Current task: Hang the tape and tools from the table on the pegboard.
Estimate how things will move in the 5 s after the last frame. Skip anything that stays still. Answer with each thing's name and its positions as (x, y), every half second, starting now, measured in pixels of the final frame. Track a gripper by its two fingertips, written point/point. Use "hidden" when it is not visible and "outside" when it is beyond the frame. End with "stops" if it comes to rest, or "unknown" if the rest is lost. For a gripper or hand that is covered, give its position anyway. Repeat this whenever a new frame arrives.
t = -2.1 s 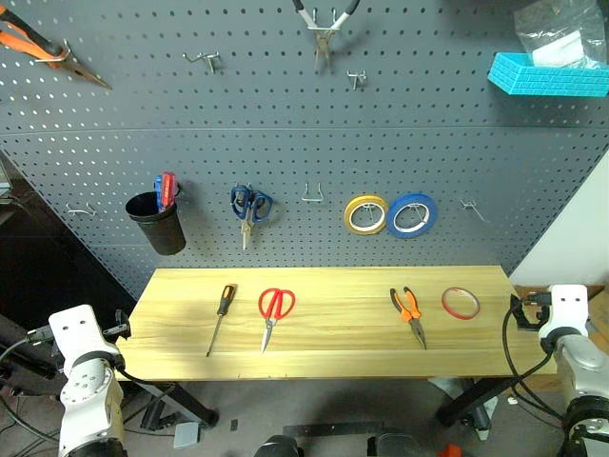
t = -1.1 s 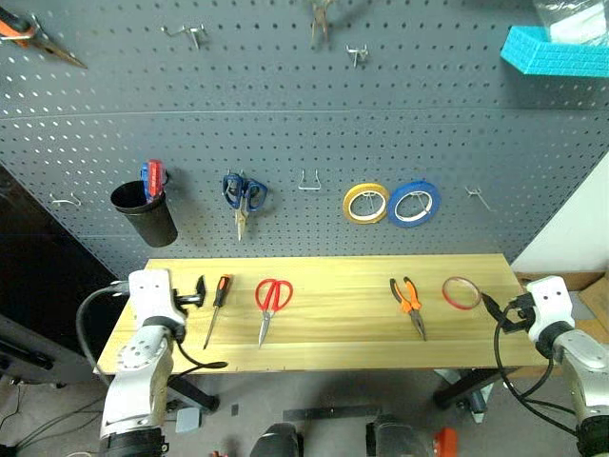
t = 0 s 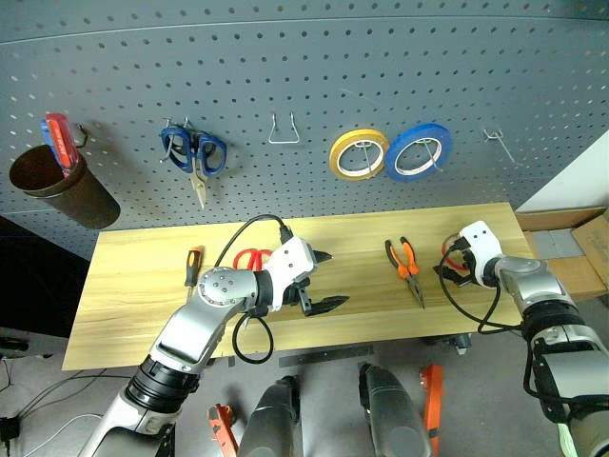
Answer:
red tape roll: (462, 252) (462, 252) (495, 229) (521, 159) (492, 141) (465, 144) (459, 141) (457, 140) (459, 142) (464, 144) (468, 149)
orange and black pliers: (406, 268) (405, 268) (405, 266) (395, 262) (395, 262) (394, 261) (391, 260) (389, 260) (377, 252) (357, 244) (331, 224)
red-handled scissors: (250, 278) (250, 278) (253, 277) hidden hidden (243, 286) (241, 287) (239, 288) (240, 287) (241, 285) (244, 284)
black and orange screwdriver: (190, 284) (190, 284) (191, 284) (180, 292) (179, 292) (179, 292) hidden hidden hidden hidden (182, 290)
left gripper: (332, 256)/(350, 297) (336, 257)/(352, 300) (353, 248)/(369, 292) (365, 235)/(381, 280) (362, 225)/(380, 269) (334, 229)/(350, 271) (298, 242)/(308, 282) (299, 245)/(307, 286) (279, 242)/(293, 279) (245, 235)/(268, 268) (215, 228)/(247, 258)
right gripper: (434, 268)/(462, 245) (446, 263)/(455, 248) (476, 241)/(485, 235) (486, 175)/(497, 172) (468, 156)/(484, 152) (430, 205)/(462, 197) (383, 265)/(413, 256) (375, 262)/(398, 253) (365, 254)/(383, 247) (342, 242)/(364, 235) (311, 220)/(340, 211)

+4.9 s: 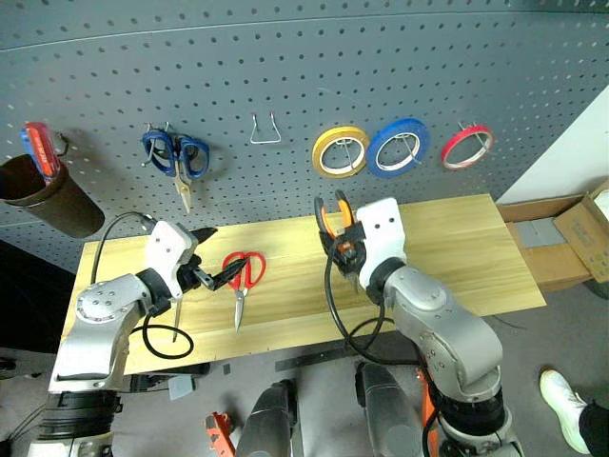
red tape roll: (467, 147) (471, 159) (474, 167) (475, 170) (475, 170) (481, 171) (484, 172) (482, 171) stops
orange and black pliers: (341, 237) (291, 169) (253, 100) (263, 55) (272, 78) (276, 97) (284, 111) (289, 118) (293, 126) stops
red-handled scissors: (243, 284) (248, 285) (253, 286) (254, 287) (254, 286) (256, 285) stops
black and orange screwdriver: (181, 290) (187, 290) (194, 289) (195, 288) stops
left gripper: (218, 228)/(248, 258) (205, 228)/(240, 256) (197, 223)/(236, 247) (214, 208)/(252, 235) (228, 194)/(265, 222) (228, 196)/(265, 224) (226, 209)/(265, 235) (222, 234)/(264, 257) (218, 259)/(263, 279) (219, 292)/(257, 304) (239, 296)/(265, 301)
right gripper: (323, 233)/(349, 226) (267, 167)/(305, 151) (226, 99)/(271, 77) (231, 47)/(280, 26) (246, 71)/(290, 51) (253, 93)/(293, 73) (269, 113)/(309, 94) (286, 139)/(331, 118) (303, 164)/(354, 142) (302, 244)/(340, 218) (298, 277)/(330, 250)

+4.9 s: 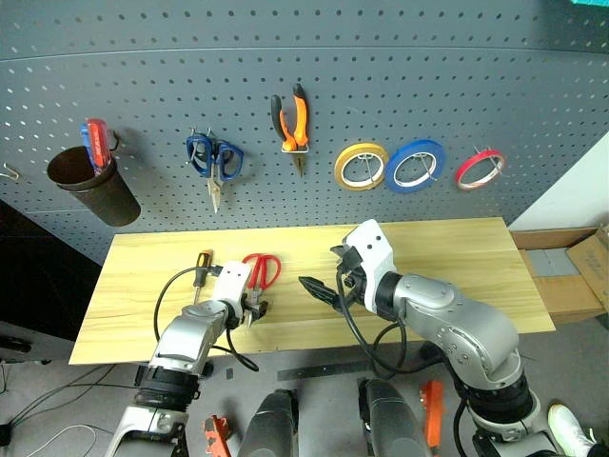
orange and black pliers: (292, 129) (288, 129) (286, 129) (288, 129) (289, 129) (291, 129) (292, 129) (290, 129) (287, 129) (284, 124) (280, 117)
red-handled scissors: (258, 284) (268, 276) (245, 279) (227, 241) (210, 204) (206, 193) (200, 180) (204, 190) (202, 181) (199, 175) (193, 169)
left gripper: (236, 297)/(266, 303) (253, 289)/(262, 293) (234, 293)/(242, 295) (217, 260)/(226, 263) (201, 227)/(211, 230) (196, 218)/(207, 222) (190, 207)/(203, 209) (194, 215)/(206, 219) (185, 254)/(226, 260) (168, 273)/(213, 276) (168, 276)/(207, 277)
right gripper: (298, 277)/(330, 249) (299, 279)/(330, 250) (302, 270)/(332, 236) (309, 240)/(343, 199) (317, 209)/(354, 163) (311, 209)/(347, 161) (304, 209)/(339, 159) (306, 213)/(339, 162) (309, 231)/(343, 187) (286, 263)/(317, 229) (259, 279)/(289, 249)

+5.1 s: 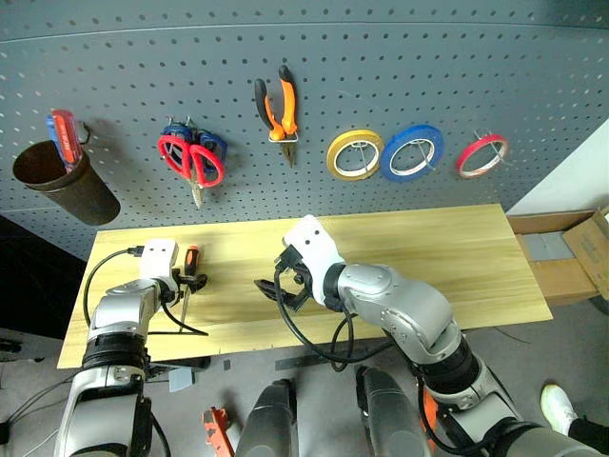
red tape roll: (481, 156) (481, 157) (475, 159) (468, 168) (461, 181) (458, 183) hidden hidden (435, 186) (433, 186) hidden
orange and black pliers: (280, 115) (278, 117) (276, 120) (280, 132) (287, 147) (280, 152) (270, 159) stops
red-handled scissors: (191, 168) (190, 169) (189, 171) (196, 179) (208, 188) (202, 195) (195, 203) (199, 203) (192, 204) (190, 205) (195, 205)
black and orange screwdriver: (187, 285) (181, 282) (172, 280) (133, 204) (69, 90) (49, 102) (15, 142) (11, 158) (42, 169) (76, 201) hidden
left gripper: (168, 276)/(206, 277) (169, 268)/(197, 269) (167, 264)/(184, 265) (120, 185)/(144, 186) (44, 70)/(79, 70) (23, 75)/(52, 71) (0, 99)/(7, 96) (4, 121)/(7, 115) (24, 149)/(45, 143) (6, 157)/(67, 146) (0, 88)/(69, 60)
right gripper: (254, 282)/(284, 252) (256, 290)/(278, 247) (259, 300)/(271, 241) (271, 272)/(284, 212) (285, 220)/(309, 166) (274, 191)/(302, 147) (259, 197)/(285, 147) (239, 206)/(260, 148) (245, 215)/(264, 158) (247, 217)/(265, 161) (254, 210)/(274, 149)

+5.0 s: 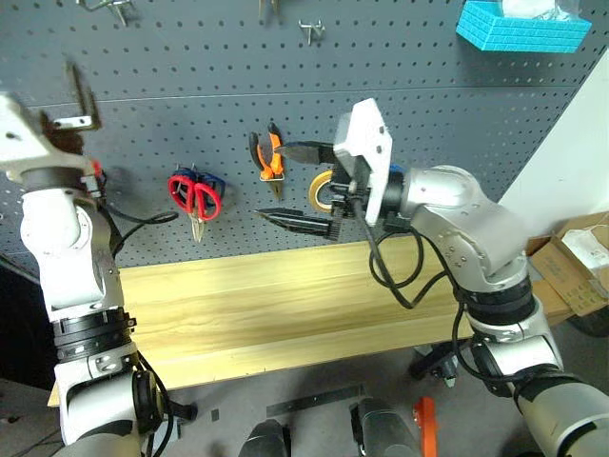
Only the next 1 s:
red tape roll: hidden (427, 189) (442, 199)
orange and black pliers: (269, 161) (264, 166) (286, 170)
red-handled scissors: (195, 205) (193, 208) (216, 208)
black and orange screwdriver: hidden (87, 212) (117, 205)
left gripper: (0, 88)/(69, 60) (202, 195)/(261, 202) (193, 252)/(244, 253)
right gripper: (254, 210)/(274, 149) (329, 266)/(349, 214) (360, 268)/(390, 240)

